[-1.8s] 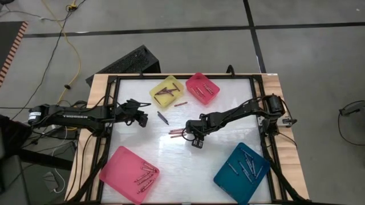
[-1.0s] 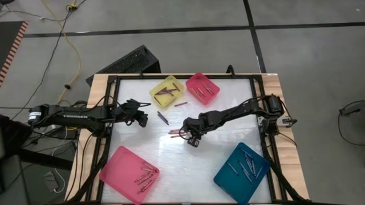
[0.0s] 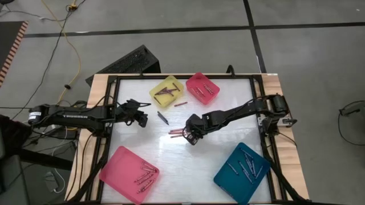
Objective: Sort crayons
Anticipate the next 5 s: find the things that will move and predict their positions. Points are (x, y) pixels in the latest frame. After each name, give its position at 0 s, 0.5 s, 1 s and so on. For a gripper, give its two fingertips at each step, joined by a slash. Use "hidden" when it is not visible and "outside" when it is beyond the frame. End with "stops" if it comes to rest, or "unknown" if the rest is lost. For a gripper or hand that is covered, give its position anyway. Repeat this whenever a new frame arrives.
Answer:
pink crayon: hidden hidden hidden hidden (159, 136) (155, 138) (144, 150) (137, 163) (140, 170) (143, 177) (142, 180)
robot's right gripper: (193, 134)/(196, 131) (191, 136)/(194, 133) (194, 135)/(194, 135) (190, 132)/(190, 132) (164, 136)/(164, 136) (154, 140)/(154, 140) (145, 152)/(145, 152) (134, 166)/(134, 166) (143, 172)/(143, 172) (143, 172)/(144, 169) (142, 165)/(143, 161)

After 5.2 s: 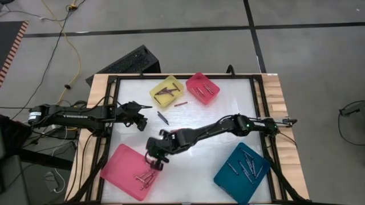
robot's right gripper: (152, 154)/(153, 151) (179, 136)/(181, 133) (186, 127)/(189, 123) (195, 127)/(198, 124) (191, 137)/(193, 134) (188, 136)/(191, 133) (188, 139)/(191, 136) (190, 144)/(192, 141) (192, 144)/(192, 144) (192, 144)/(192, 144) (173, 149)/(173, 149)

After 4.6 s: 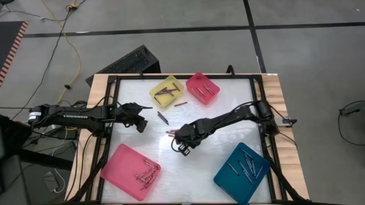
pink crayon: hidden hidden (150, 150) (146, 162) (145, 170) (148, 171) (149, 168) stops
robot's right gripper: (191, 144)/(192, 144) (169, 150)/(169, 150) (157, 152)/(157, 152) (150, 165)/(150, 165) (150, 171)/(150, 171) (152, 171)/(152, 168) (152, 155)/(152, 152) (175, 115)/(176, 112) (180, 103)/(181, 98) (184, 107)/(184, 101) (185, 105)/(185, 100)

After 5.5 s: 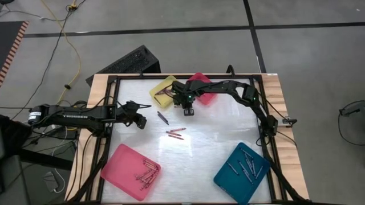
pink crayon: (181, 105) (180, 107) (180, 108) (167, 110) hidden (142, 146) (140, 161) (142, 164) (143, 166) (146, 169) (149, 173)
robot's right gripper: (184, 107)/(183, 103) (185, 107)/(185, 107) (183, 109)/(183, 109) (171, 110)/(171, 110) (159, 122)/(159, 122) (145, 146)/(145, 146) (145, 165)/(145, 165) (146, 164)/(146, 164) (146, 168)/(146, 168) (148, 169)/(148, 168) (149, 169)/(149, 166)

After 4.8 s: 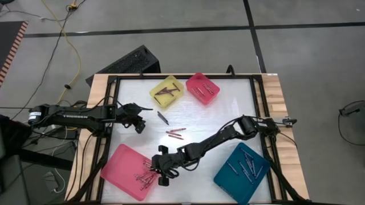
robot's right gripper: (150, 169)/(150, 167) (152, 156)/(152, 153) (180, 134)/(181, 132) (178, 123)/(179, 117) (181, 129)/(180, 122) (182, 131)/(182, 126) (184, 129)/(184, 129) (183, 125)/(183, 125) (180, 111)/(180, 111) (194, 82)/(194, 82) (203, 89)/(203, 89)

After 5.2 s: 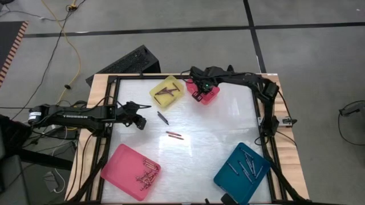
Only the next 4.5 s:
robot's right gripper: (204, 91)/(204, 91) (204, 92)/(205, 91) (191, 90)/(192, 88) (180, 113)/(181, 111) (175, 128)/(175, 124) (174, 132)/(175, 127) (175, 135)/(176, 130) (178, 131)/(178, 131) (177, 131)/(177, 131) (161, 136)/(161, 136)

